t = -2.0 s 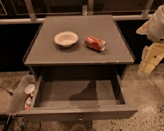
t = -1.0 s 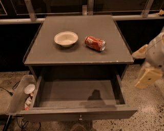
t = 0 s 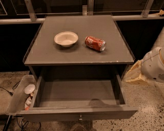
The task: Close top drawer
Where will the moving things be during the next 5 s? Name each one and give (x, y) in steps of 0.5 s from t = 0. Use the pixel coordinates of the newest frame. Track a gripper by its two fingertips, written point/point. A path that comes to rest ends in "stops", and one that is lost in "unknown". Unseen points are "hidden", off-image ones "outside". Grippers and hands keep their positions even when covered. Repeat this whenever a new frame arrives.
grey top drawer: (79, 94) (79, 94) (79, 94) (79, 94) (79, 94) (79, 94) (79, 94) (79, 94) (79, 94) (79, 88) (79, 85)
robot gripper: (124, 78)/(125, 81) (120, 88)/(120, 90) (113, 103)/(114, 105) (110, 112)/(110, 115) (108, 117)/(109, 120) (107, 119)/(107, 122) (105, 119)/(105, 122) (105, 119)/(105, 122) (106, 114)/(104, 130) (107, 107)/(104, 130) (98, 102)/(95, 117)

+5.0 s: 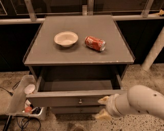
robot gripper: (98, 102)/(95, 117) (91, 95)/(91, 98) (91, 90)/(91, 92) (92, 88)/(91, 93) (93, 82)/(90, 97) (95, 79)/(90, 102) (96, 77)/(91, 107) (93, 83)/(90, 101) (94, 91)/(94, 93) (93, 92)/(93, 94) (90, 94)/(90, 96)

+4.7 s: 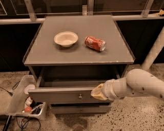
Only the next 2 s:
grey top drawer: (79, 83) (79, 83) (79, 83) (79, 82) (79, 79)
robot gripper: (91, 93)/(91, 95) (89, 95)/(89, 97) (89, 96)/(88, 98) (89, 94)/(88, 101) (90, 87)/(88, 110)

